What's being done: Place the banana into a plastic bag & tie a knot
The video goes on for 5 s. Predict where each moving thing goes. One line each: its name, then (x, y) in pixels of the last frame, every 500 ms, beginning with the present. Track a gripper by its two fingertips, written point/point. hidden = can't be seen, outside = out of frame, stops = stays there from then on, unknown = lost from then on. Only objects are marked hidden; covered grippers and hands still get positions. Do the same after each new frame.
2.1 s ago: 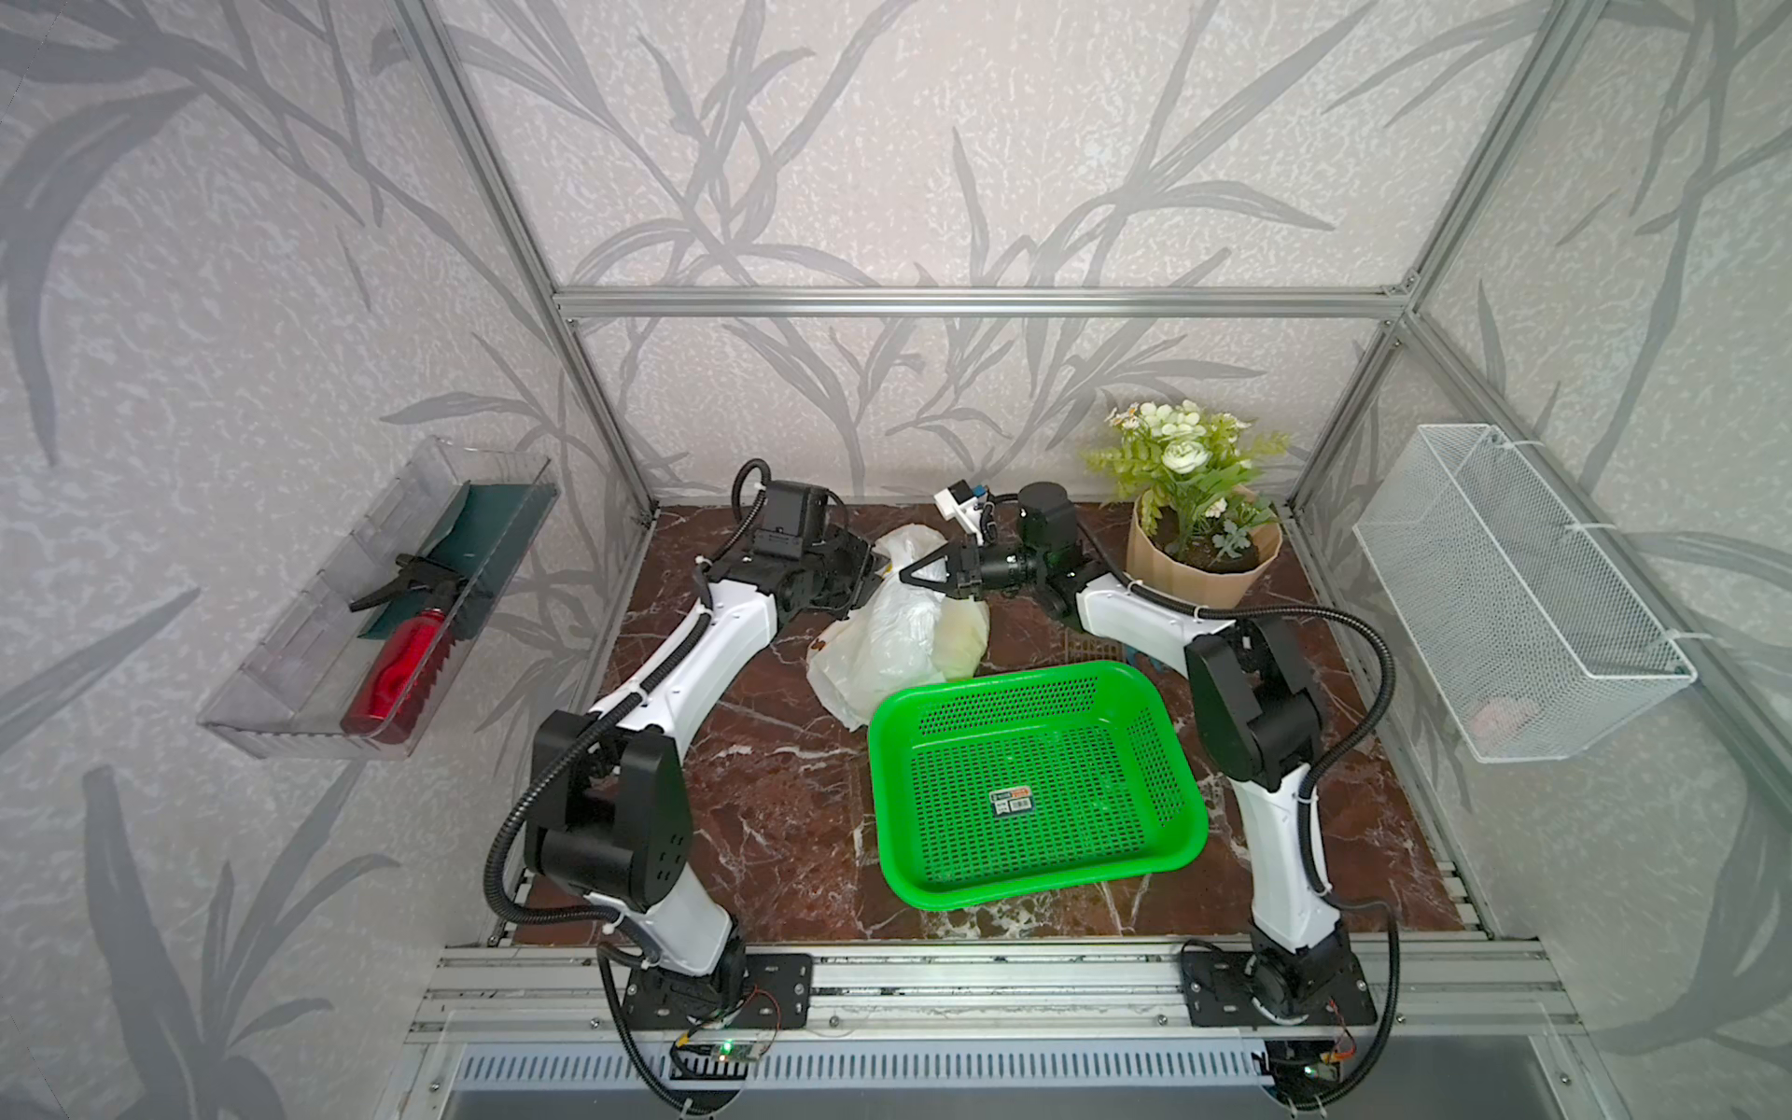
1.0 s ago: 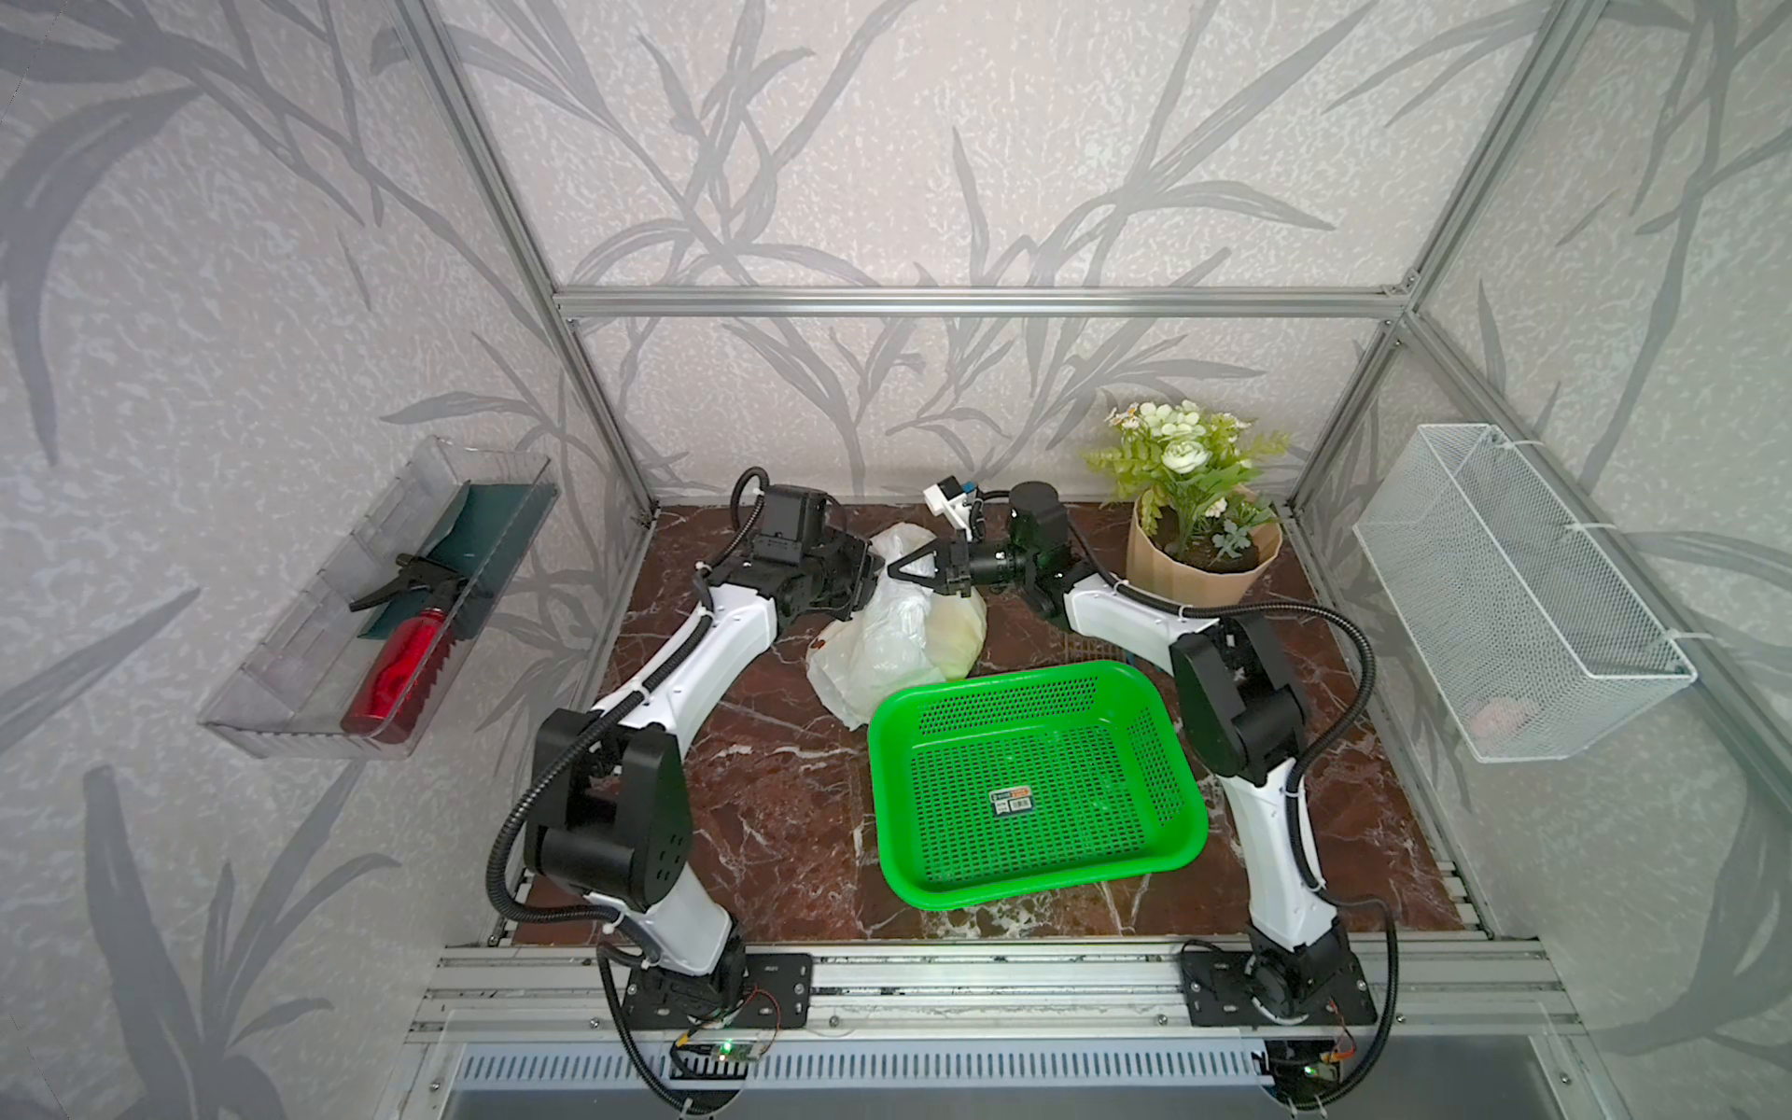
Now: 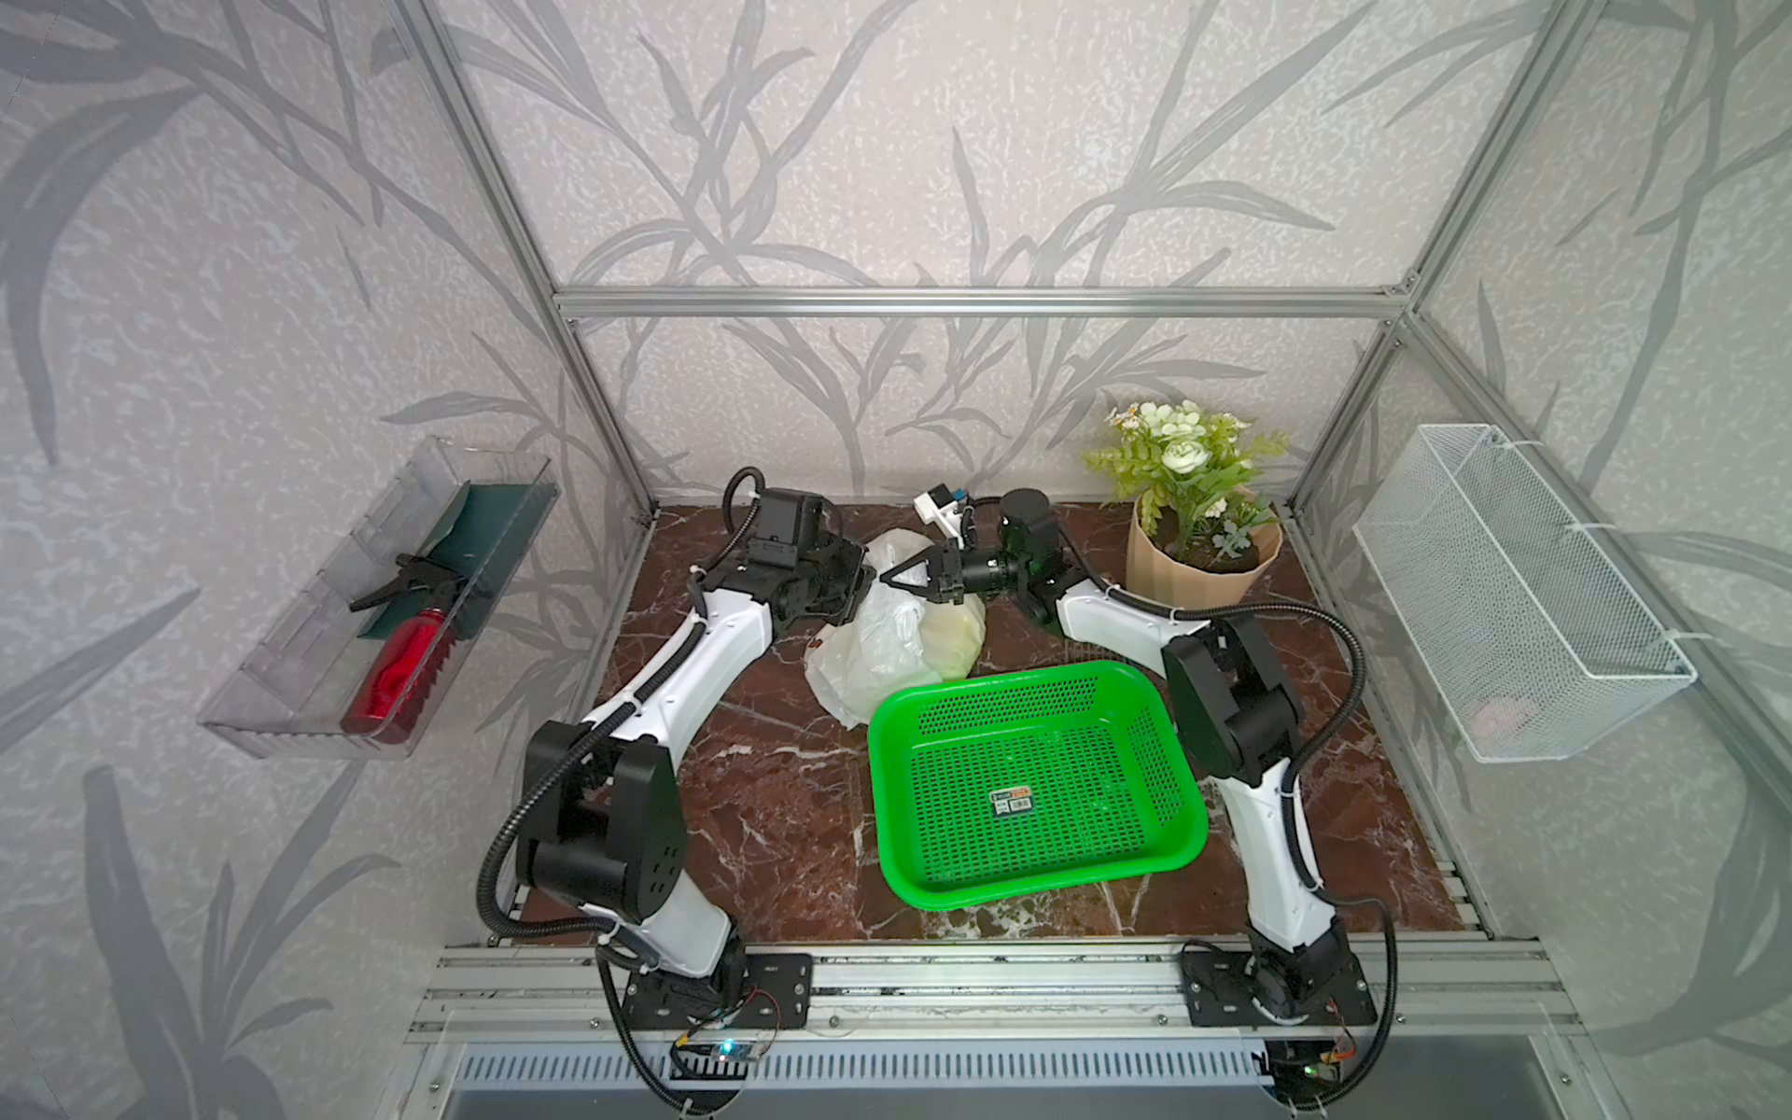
robot's left gripper: (874, 572)/(874, 572) (868, 558)/(868, 557) (858, 552)/(859, 552) (828, 563)/(842, 550) (843, 558)/(852, 542) (856, 562)/(861, 548) (859, 569)/(863, 560) stops
robot's right gripper: (882, 579)/(882, 580) (882, 573)/(882, 574) (875, 570)/(876, 570) (880, 567)/(880, 567) (879, 570)/(879, 570) (878, 572)/(878, 573) (878, 572)/(878, 572) (876, 573)/(876, 573) (875, 574)/(875, 575) (918, 588)/(929, 596) (921, 642)/(939, 644)

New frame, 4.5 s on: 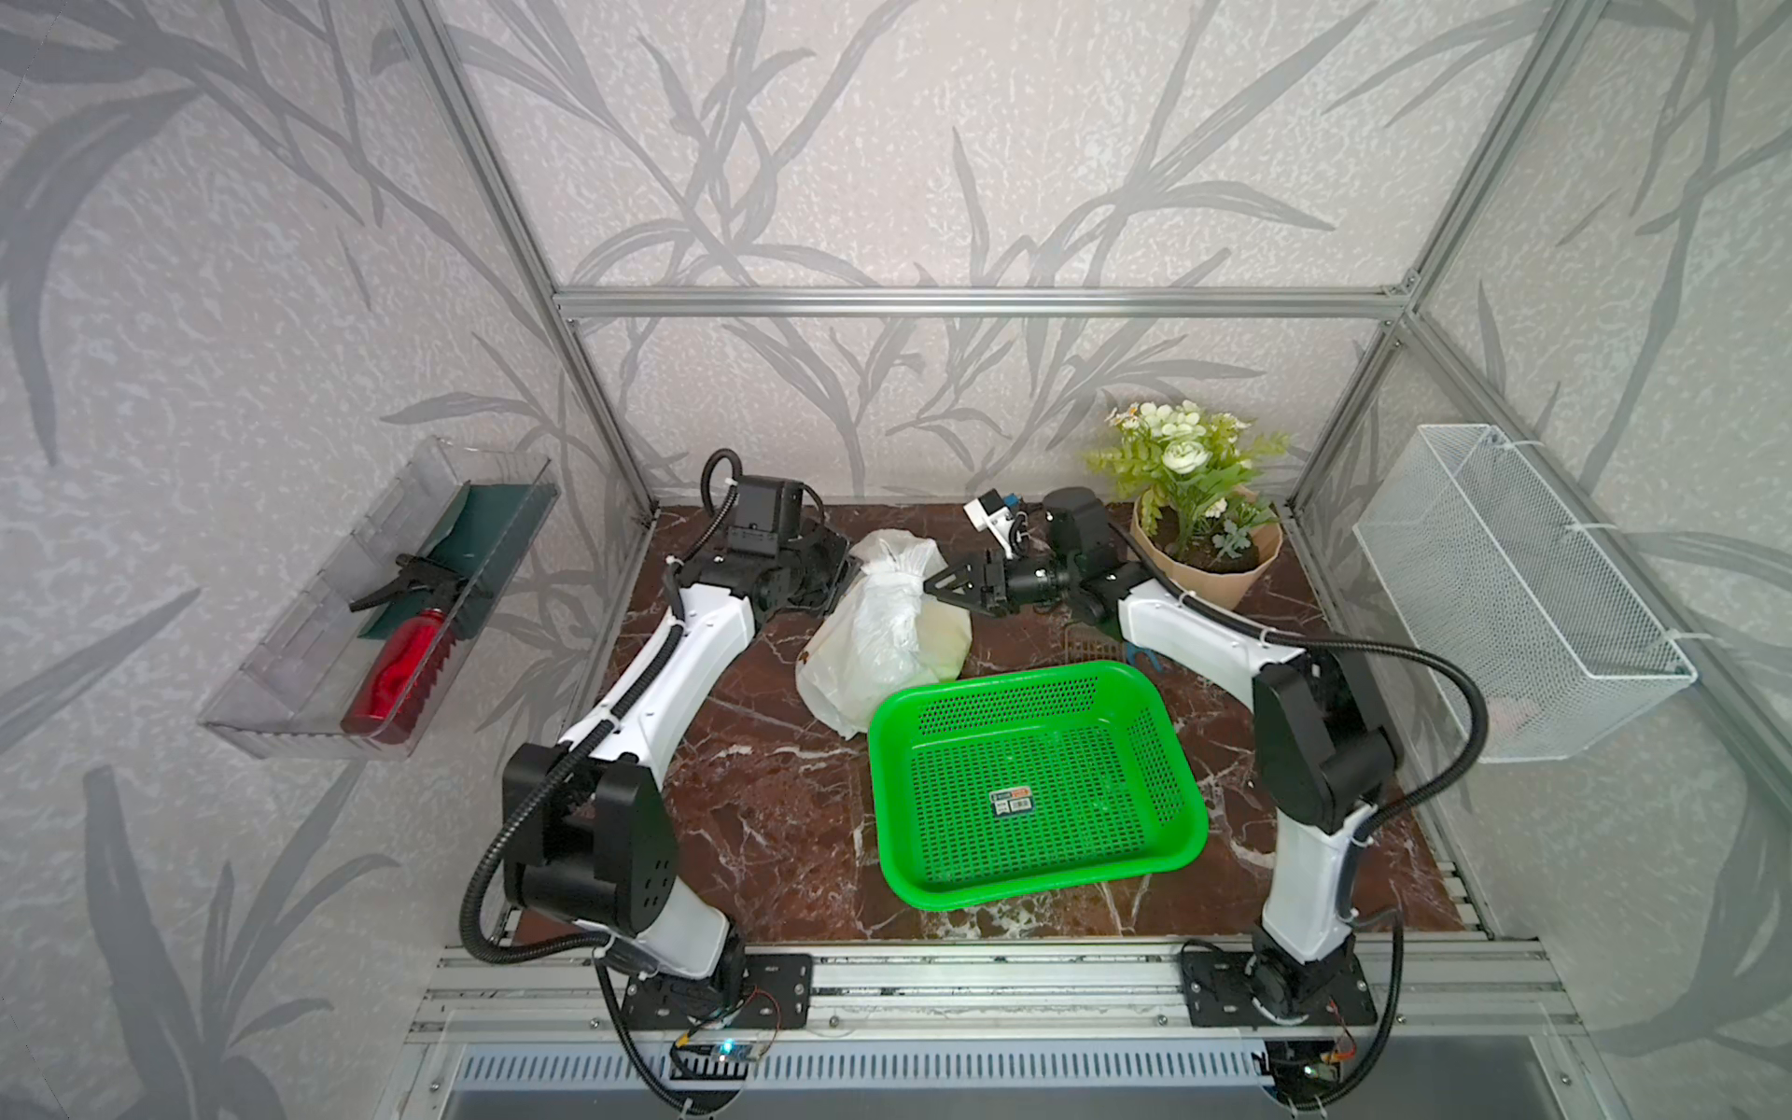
translucent white plastic bag with fruit: (882, 633) (882, 633) (882, 633) (882, 633) (880, 631) (869, 624) (846, 624) stops
robot's left gripper: (861, 563)/(861, 562) (861, 563)/(861, 562) (862, 563)/(863, 563) (862, 563)/(862, 563) (839, 520)/(839, 520) (772, 494)/(772, 493) (785, 516)/(785, 516) (798, 540)/(799, 539) stops
robot's right gripper: (923, 588)/(935, 596) (920, 644)/(937, 646) (904, 630)/(920, 634) (909, 633)/(910, 633) (930, 621)/(932, 621) (974, 602)/(975, 602) (916, 604)/(933, 600) (868, 604)/(896, 603) (866, 592)/(895, 596) (854, 577)/(871, 580) (855, 589)/(873, 595)

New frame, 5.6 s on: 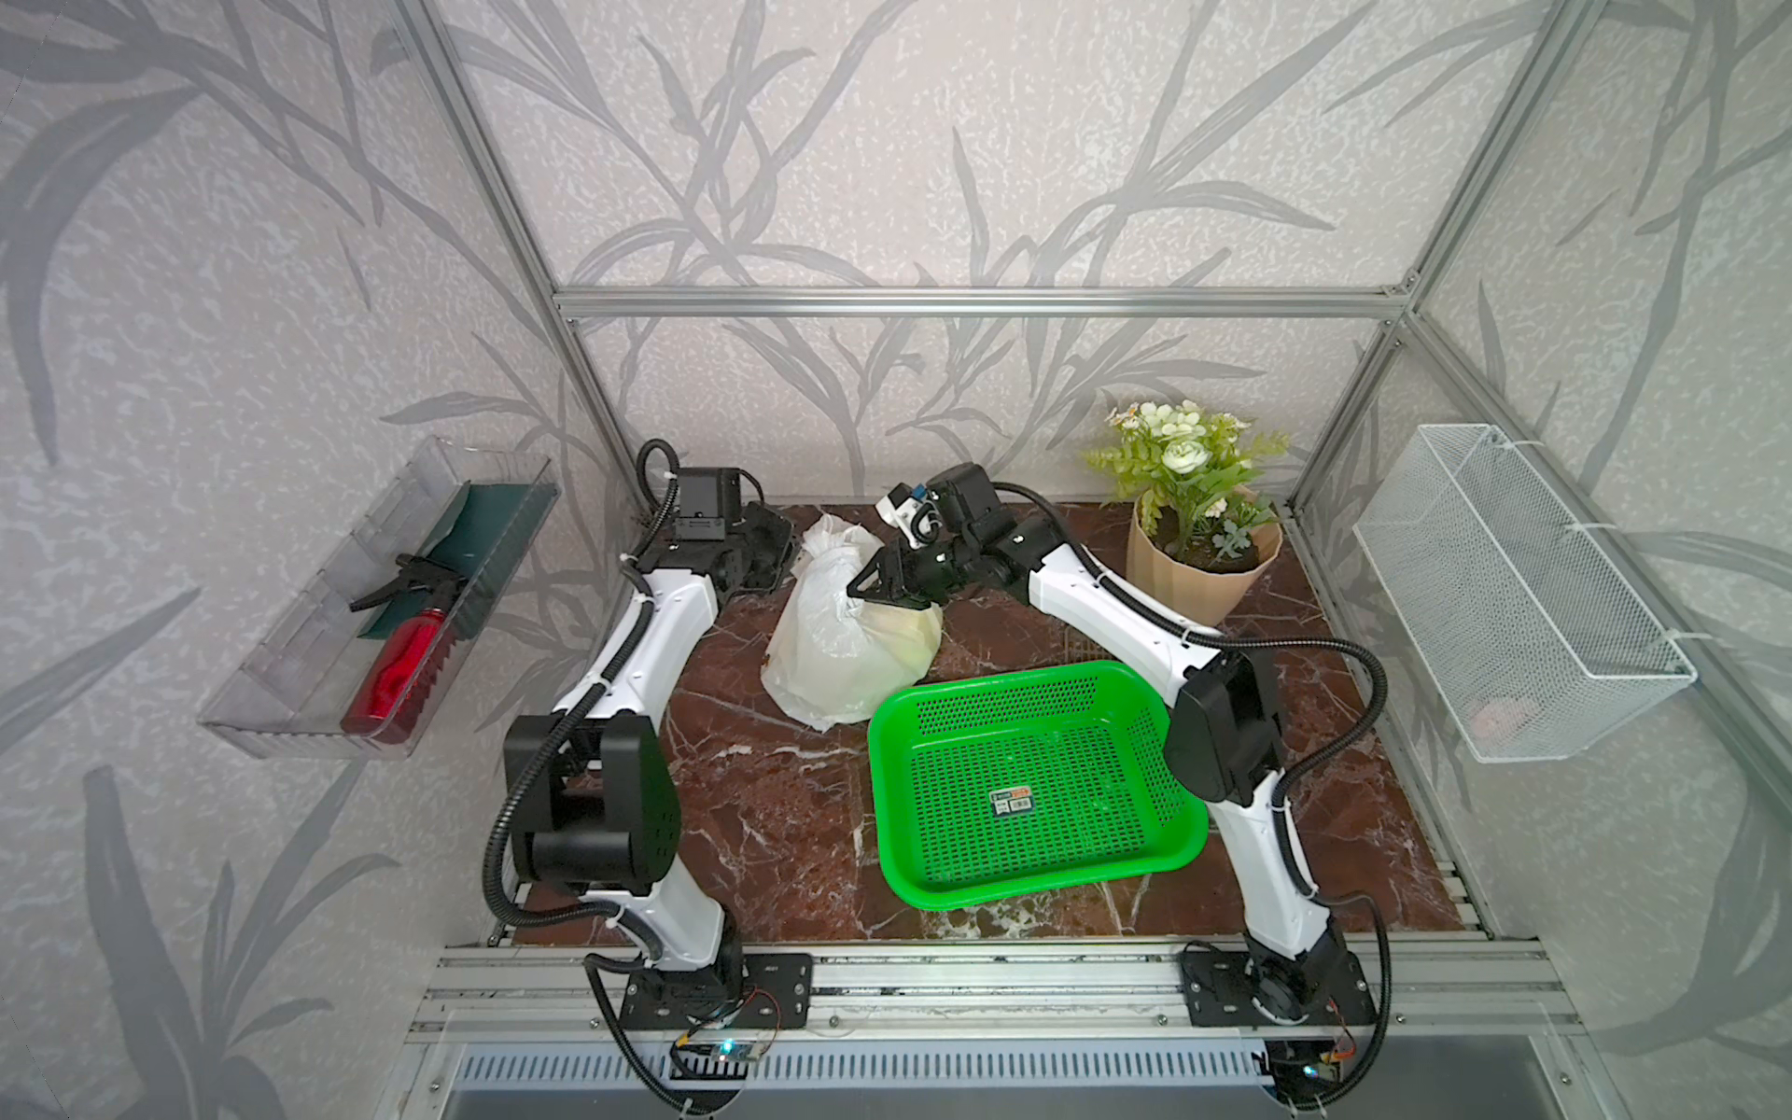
robot's left gripper: (801, 540)/(801, 539) (801, 540)/(801, 539) (802, 540)/(803, 540) (802, 541)/(803, 540) (768, 520)/(769, 519) (748, 505)/(748, 504) (729, 525)/(738, 506) (726, 581)/(774, 525) (656, 732)/(729, 698) (699, 672)/(767, 661) (686, 660)/(754, 643)
robot's right gripper: (848, 591)/(863, 595) (854, 605)/(867, 609) (850, 600)/(865, 605) (854, 590)/(855, 591) (905, 617)/(906, 617) (954, 596)/(956, 595) (961, 629)/(988, 626) (1073, 610)/(1142, 608) (1210, 697)/(1286, 712) (1160, 658)/(1229, 656) (1154, 668)/(1223, 661)

